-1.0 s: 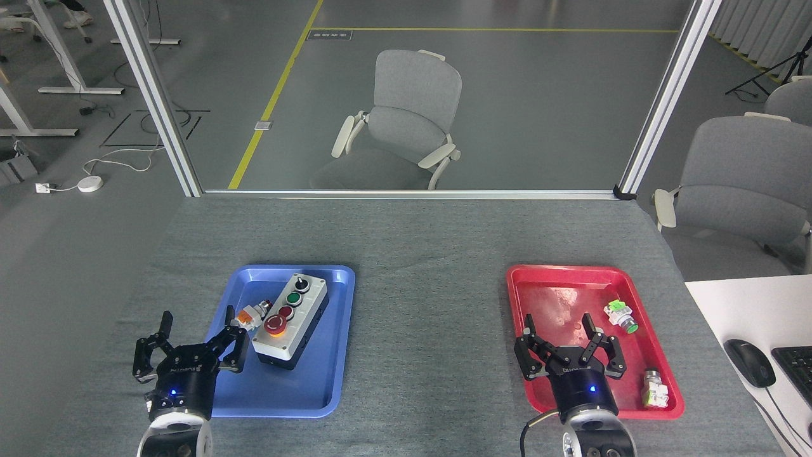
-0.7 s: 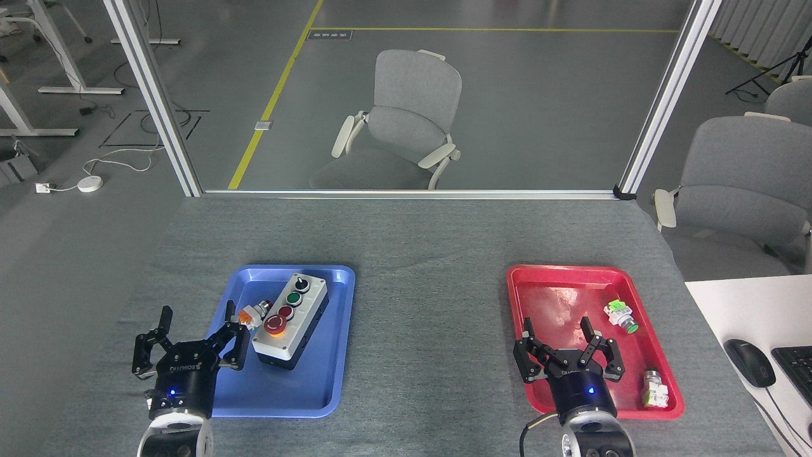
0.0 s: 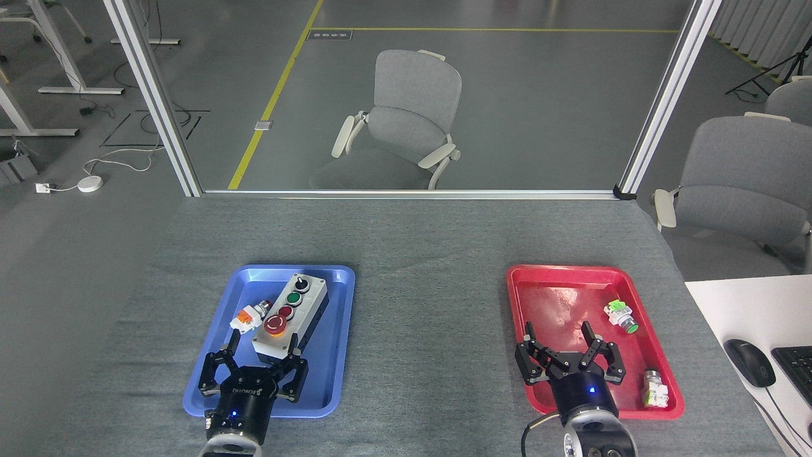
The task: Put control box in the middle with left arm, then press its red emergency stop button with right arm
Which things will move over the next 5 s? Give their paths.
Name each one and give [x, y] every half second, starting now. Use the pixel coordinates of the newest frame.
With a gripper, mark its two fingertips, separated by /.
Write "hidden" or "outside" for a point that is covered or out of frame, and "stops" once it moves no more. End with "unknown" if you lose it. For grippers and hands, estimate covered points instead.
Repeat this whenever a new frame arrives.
grey control box with buttons: [292, 320] [292, 320] [292, 320] [292, 320] [293, 320] [299, 319] [303, 317] [309, 309] [317, 290] [409, 310] [434, 334]
robot's left gripper: [236, 331]/[289, 333] [247, 332]/[297, 336] [257, 330]/[305, 333] [250, 328]/[298, 331] [252, 336]/[299, 338] [270, 337]/[316, 339] [283, 330]/[315, 332] [303, 317]/[303, 317] [317, 308]/[317, 308] [408, 327]/[408, 327] [425, 348]/[425, 348]

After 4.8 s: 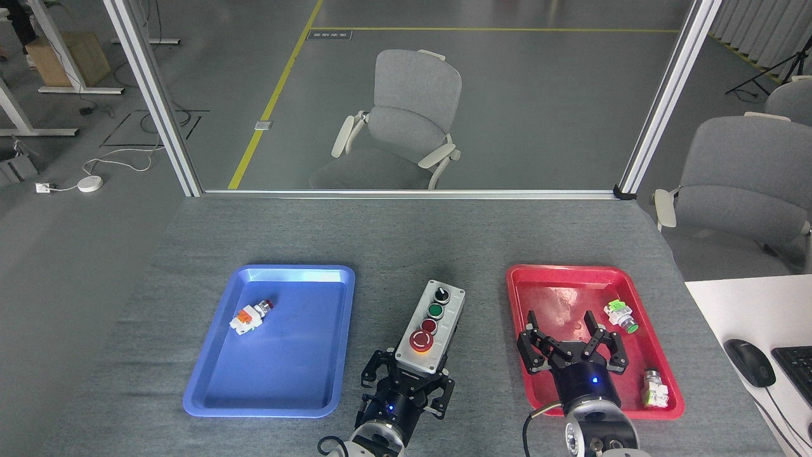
grey control box with buttons: [430, 330] [439, 339] [444, 340] [447, 344] [446, 349] stops
robot's left gripper: [422, 342]/[422, 342] [429, 350]/[429, 350] [421, 347]/[448, 360] [420, 344]/[462, 365] [383, 363]/[427, 385] [288, 342]/[336, 356] [135, 301]/[187, 297] stops
robot's right gripper: [583, 314]/[532, 314] [584, 313]/[533, 314] [583, 314]/[531, 314] [581, 314]/[530, 316] [580, 316]/[530, 317] [558, 313]/[529, 315] [501, 322]/[501, 322] [452, 337]/[452, 337] [432, 349]/[432, 349] [442, 355]/[442, 355] [475, 324]/[455, 332]

